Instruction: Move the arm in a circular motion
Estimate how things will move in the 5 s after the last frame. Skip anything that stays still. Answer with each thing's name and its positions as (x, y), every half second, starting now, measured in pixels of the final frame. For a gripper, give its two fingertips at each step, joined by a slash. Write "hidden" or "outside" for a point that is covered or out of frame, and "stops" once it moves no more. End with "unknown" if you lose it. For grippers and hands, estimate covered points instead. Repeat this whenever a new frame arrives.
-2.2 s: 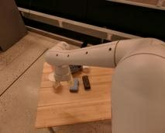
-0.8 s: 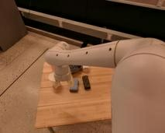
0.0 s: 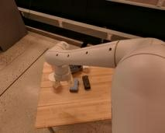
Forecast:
robot's right gripper: (57, 88)/(73, 86) (67, 78)/(83, 79) (75, 74)/(91, 78) (83, 64)/(98, 70) (84, 54)/(97, 58) (70, 56)/(83, 57) (62, 64)/(75, 63) (58, 77)/(73, 76) (68, 78)/(83, 80) (70, 76)/(85, 79) (75, 74)/(89, 77)

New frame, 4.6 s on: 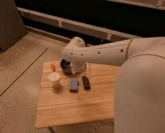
robot's right gripper: (74, 75)/(88, 77) (76, 74)/(90, 76) (85, 67)/(99, 71) (88, 48)/(101, 52) (70, 44)/(84, 46) (69, 44)/(82, 46) (50, 54)/(64, 51) (40, 66)/(54, 60) (53, 62)/(66, 55) (69, 49)/(83, 44) (63, 45)/(76, 41)

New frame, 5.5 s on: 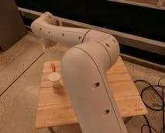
robot's right gripper: (47, 53)/(60, 48) (44, 64)/(56, 56) (55, 67)/(66, 57) (71, 54)/(85, 47) (72, 45)/(85, 39) (58, 50)/(70, 42) (50, 67)/(60, 55) (50, 81)/(60, 68) (65, 68)/(77, 58) (79, 49)/(93, 43) (67, 45)/(80, 39)

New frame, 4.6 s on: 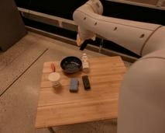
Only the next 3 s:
robot's right gripper: (79, 46)/(93, 40) (64, 46)/(77, 40) (49, 58)/(62, 49) (45, 72)/(56, 61) (57, 72)/(69, 61) (73, 56)/(86, 49) (65, 49)/(78, 42)

